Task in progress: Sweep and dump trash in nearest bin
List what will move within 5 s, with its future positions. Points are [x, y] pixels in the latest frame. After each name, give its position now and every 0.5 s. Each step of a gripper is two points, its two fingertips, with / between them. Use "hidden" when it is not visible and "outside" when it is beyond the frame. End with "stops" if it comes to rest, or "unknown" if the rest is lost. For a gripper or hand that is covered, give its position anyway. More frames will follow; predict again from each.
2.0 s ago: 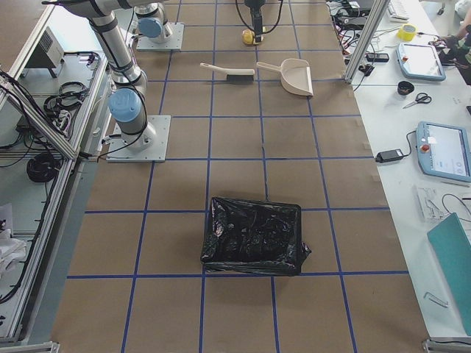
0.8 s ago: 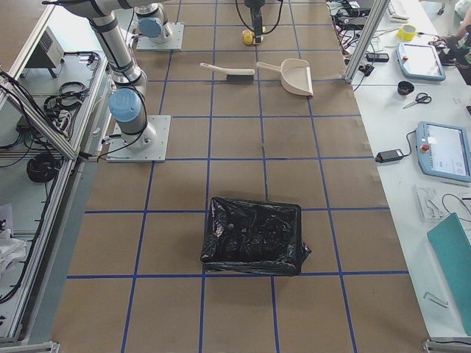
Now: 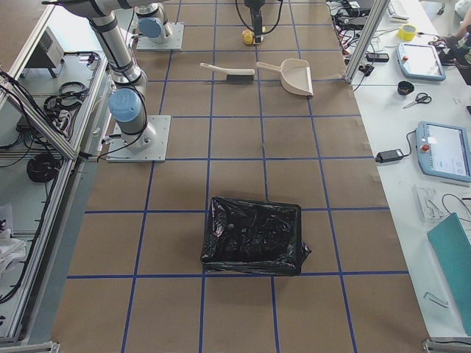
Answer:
robot's left gripper: outside outside outside outside outside/[271, 8] [283, 17]/[283, 26] [285, 34]/[284, 44] [280, 49]/[278, 58] [273, 57]/[272, 66] [270, 62]/[269, 70] [267, 65]/[267, 72]
robot's right gripper: [255, 28]/[258, 42] [255, 28]/[258, 42] [243, 37]/[244, 51] [223, 42]/[224, 54] [216, 52]/[218, 64] [209, 57]/[210, 69] [208, 62]/[209, 73] [207, 65]/[208, 74] [207, 67]/[207, 73] [206, 68]/[206, 72] [205, 66]/[203, 69]

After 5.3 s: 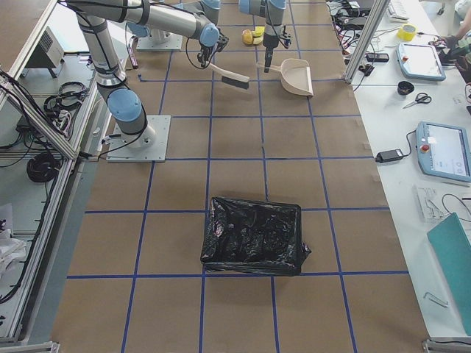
beige hand brush: [228, 75] [229, 74] [229, 73] [233, 68] [240, 57] [246, 46] [248, 41] stops
beige dustpan: [292, 76] [295, 69] [297, 62] [296, 52] [290, 37] [283, 22] [273, 16] [262, 11] [257, 9] [257, 12] [257, 14]
robot's left gripper: [266, 67]/[265, 73] [265, 69]/[265, 73] [267, 62]/[267, 66] [271, 40]/[270, 43] [267, 21]/[264, 23] [263, 5]/[259, 6] outside outside outside outside outside
robot's right gripper: [205, 65]/[203, 68] [206, 64]/[203, 67] [207, 63]/[204, 66] [211, 59]/[208, 62] [219, 49]/[216, 52] [225, 37]/[223, 40] [228, 29]/[226, 32] [230, 25]/[228, 27] [227, 28]/[225, 31] stops

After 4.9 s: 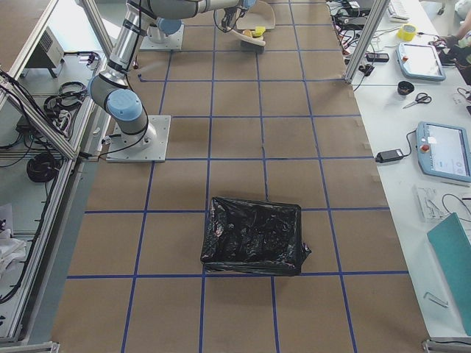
beige hand brush: [248, 39] [249, 34] [250, 32] [248, 36] [246, 40] [243, 47] [235, 62] [231, 69] [232, 72] stops
beige dustpan: [257, 14] [256, 16] [257, 17] [258, 16] [260, 15] [261, 12] [259, 4] hidden hidden hidden hidden
orange-brown food lump: [247, 35] [248, 29] [249, 23] [249, 21] [250, 18] [250, 14] [249, 4] hidden hidden hidden hidden
yellow sponge: [260, 31] [264, 25] [266, 19] [267, 16] [267, 12] [267, 10] hidden hidden hidden hidden hidden
pale yellow food scrap: [258, 38] [260, 31] [262, 26] [263, 23] [265, 20] [266, 18] hidden hidden hidden hidden hidden
robot's left gripper: outside outside [252, 1]/[247, 1] [252, 2]/[247, 1] [253, 1]/[249, 0] outside outside outside outside outside outside
robot's right gripper: [226, 32]/[224, 34] [228, 29]/[227, 32] [227, 25]/[227, 29] [226, 26]/[227, 30] [224, 27]/[224, 30] [218, 43]/[218, 47] [208, 59]/[208, 63] [208, 63]/[207, 66] [208, 65]/[207, 69] [207, 67]/[206, 70] [207, 67]/[205, 73]

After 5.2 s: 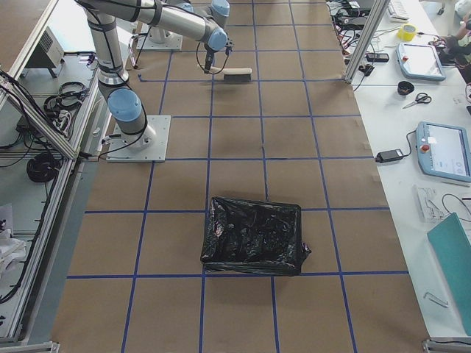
beige dustpan: hidden hidden hidden hidden hidden hidden hidden hidden [304, 2] [308, 12] [313, 23]
robot's left gripper: outside outside outside outside outside outside outside outside outside outside [282, 19]/[284, 22]
robot's right gripper: [208, 65]/[206, 74] [220, 52]/[218, 61] [231, 23]/[227, 34] [240, 25]/[237, 37] [256, 38]/[253, 52] [259, 36]/[257, 51] [258, 32]/[255, 48] stops

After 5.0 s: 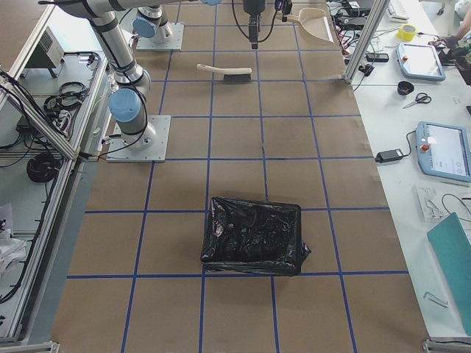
beige dustpan: [313, 24] [304, 41] [296, 58] [290, 71] stops
robot's left gripper: [282, 20]/[283, 23] [281, 42]/[282, 46] [271, 55]/[272, 58] [262, 59]/[262, 62] [266, 61]/[266, 64] [266, 61]/[266, 64] [265, 62]/[265, 65] [264, 63]/[264, 66] [264, 59]/[265, 66] [266, 52]/[267, 60] [267, 37]/[269, 46]

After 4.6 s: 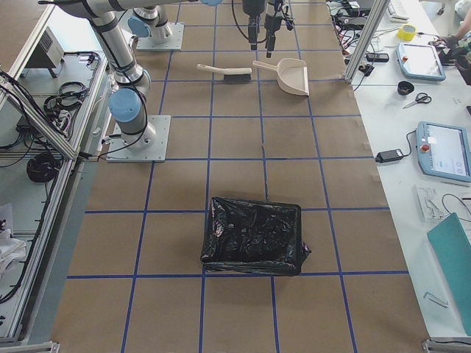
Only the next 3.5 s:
robot's left gripper: [266, 49]/[268, 58] [267, 33]/[269, 43] [265, 16]/[267, 26] [254, 2]/[255, 11] outside outside outside outside

